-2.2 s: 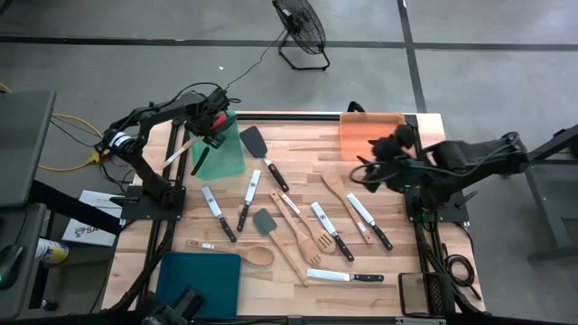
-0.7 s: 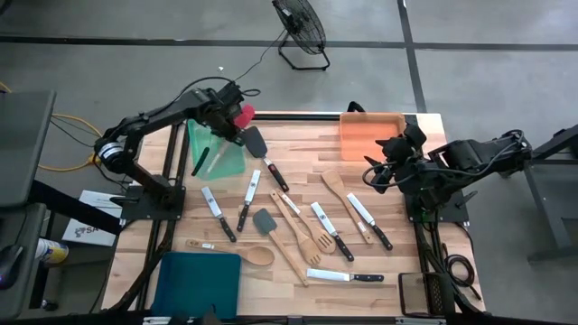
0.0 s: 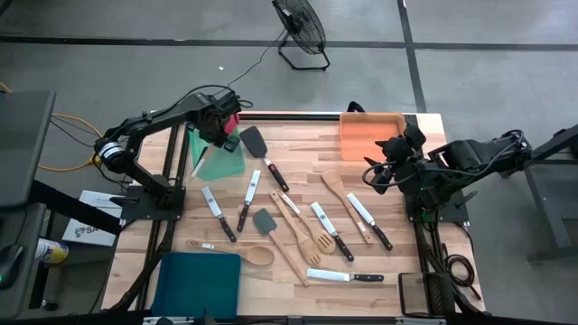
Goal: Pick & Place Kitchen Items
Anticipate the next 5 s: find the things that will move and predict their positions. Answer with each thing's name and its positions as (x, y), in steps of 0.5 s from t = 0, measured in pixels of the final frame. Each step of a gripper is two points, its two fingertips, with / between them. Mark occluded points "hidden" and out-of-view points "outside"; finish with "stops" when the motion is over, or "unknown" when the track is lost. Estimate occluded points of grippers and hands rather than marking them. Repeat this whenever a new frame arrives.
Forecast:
red spatula with wooden handle: (216, 143) (214, 144) (211, 147) (209, 150) (207, 152) (207, 151) (208, 150) (209, 149) (198, 160) stops
black turner with metal neck: (265, 157) (265, 157) (265, 157) (265, 157) (265, 157) (265, 157) (265, 157) (265, 157) (266, 160) (263, 145) (252, 136)
light green tray: (216, 147) (216, 147) (216, 147) (216, 147) (216, 147) (216, 147) (217, 146) (217, 145) (206, 153) stops
all-black spatula: (204, 145) (204, 145) (204, 145) (204, 145) (204, 145) (204, 145) (205, 144) (205, 144) (193, 150) stops
robot's left gripper: (215, 143)/(218, 145) (211, 141)/(215, 143) (211, 142)/(217, 145) (218, 135)/(224, 138) (252, 144)/(255, 149) (278, 152)/(277, 158) (279, 162)/(274, 176) (280, 166)/(272, 178) (278, 170)/(275, 175) (283, 148)/(281, 154) (278, 125)/(280, 132)
robot's right gripper: (366, 157)/(376, 144) (365, 157)/(376, 144) (365, 158)/(375, 145) (365, 161)/(375, 147) (365, 161)/(375, 148) (365, 163)/(374, 149) (365, 165)/(374, 151) (367, 166)/(376, 153) (367, 169)/(376, 156) stops

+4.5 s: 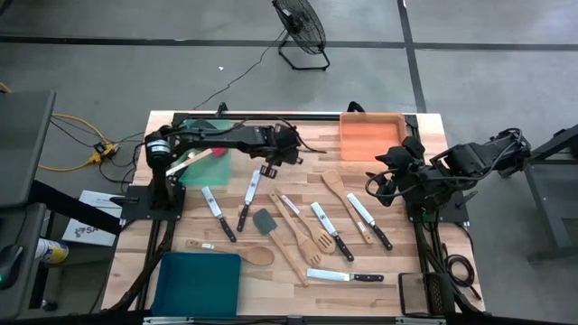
black turner with metal neck: (263, 145) (252, 136) (231, 128) (214, 121) (202, 119) (198, 122) (201, 124) (205, 125) (198, 131) (192, 136) (192, 136)
robot's left gripper: (283, 148)/(281, 154) (278, 125)/(280, 132) (243, 106)/(248, 110) (206, 103)/(212, 102) (186, 108)/(191, 105) (180, 113)/(184, 109) (182, 117)/(186, 112) (191, 116)/(199, 109) (206, 115)/(213, 110) (212, 108)/(223, 106) (221, 99)/(231, 107)

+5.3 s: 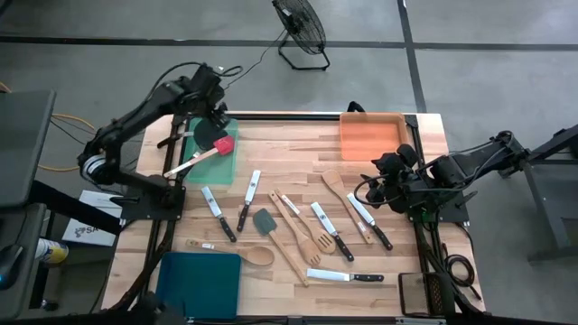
robot's left gripper: (209, 107)/(218, 115) (205, 115)/(215, 123) (208, 119)/(217, 128) (209, 120)/(216, 131) (210, 126)/(218, 137) (201, 133)/(209, 143) (203, 130)/(211, 139) (199, 130)/(207, 139) (198, 130)/(206, 138) (195, 132)/(199, 136) (200, 135)/(200, 135)

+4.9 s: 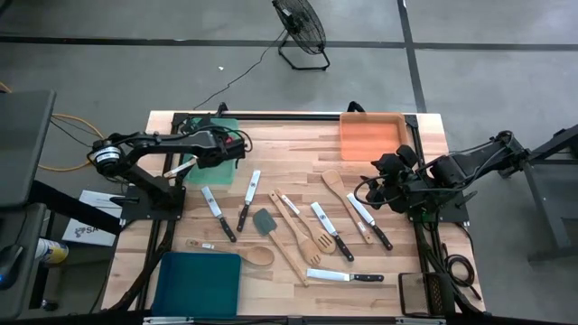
robot's left gripper: (199, 136)/(199, 136) (205, 133)/(205, 133) (216, 132)/(216, 132) (211, 132)/(217, 140) (206, 143)/(215, 155) (212, 141)/(222, 151) (206, 134)/(218, 142) (195, 129)/(208, 135) (193, 123)/(206, 129) (195, 128)/(203, 132) (200, 129)/(201, 129)
robot's right gripper: (362, 175)/(372, 163) (362, 175)/(372, 163) (362, 175)/(372, 163) (363, 177)/(373, 164) (369, 172)/(379, 159) stops

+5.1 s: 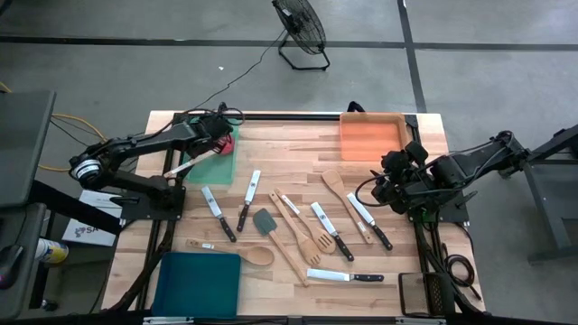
black turner with metal neck: (194, 134) (204, 126) (213, 122) (206, 134) (202, 136) (200, 138) (200, 142) (200, 139) (205, 145) stops
robot's left gripper: (201, 127)/(201, 128) (213, 122)/(213, 122) (223, 129)/(223, 129) (213, 148)/(213, 148) (207, 154)/(207, 155) (205, 154)/(204, 154) (203, 154)/(201, 156) (206, 158)/(206, 158) (214, 161)/(214, 161) (216, 165)/(213, 168) (213, 156)/(208, 163)

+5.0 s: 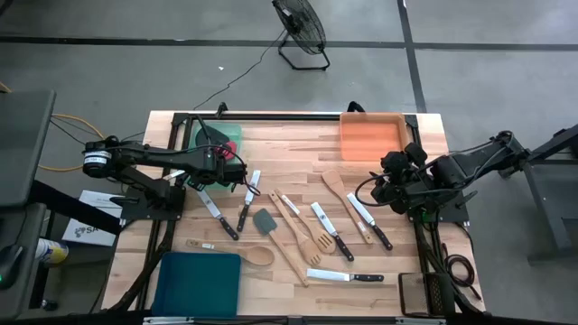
black turner with metal neck: (209, 147) (211, 145) (214, 144) (218, 144) (223, 144) stops
robot's left gripper: (213, 156)/(208, 163) (217, 148)/(213, 155) (221, 155)/(221, 156) (227, 159)/(227, 159) (226, 163)/(226, 163) (250, 148)/(250, 148) (273, 141)/(273, 141) (273, 144)/(273, 144) (273, 145)/(273, 145) (273, 147)/(273, 147) (273, 150)/(273, 150)
robot's right gripper: (371, 171)/(382, 159) (371, 171)/(382, 159) (371, 171)/(381, 159) (370, 171)/(381, 159) (370, 171)/(381, 159) (367, 184)/(377, 174) (374, 216)/(384, 208) (380, 236)/(389, 227) (381, 235)/(390, 226) (376, 235)/(385, 226) (376, 229)/(379, 226)

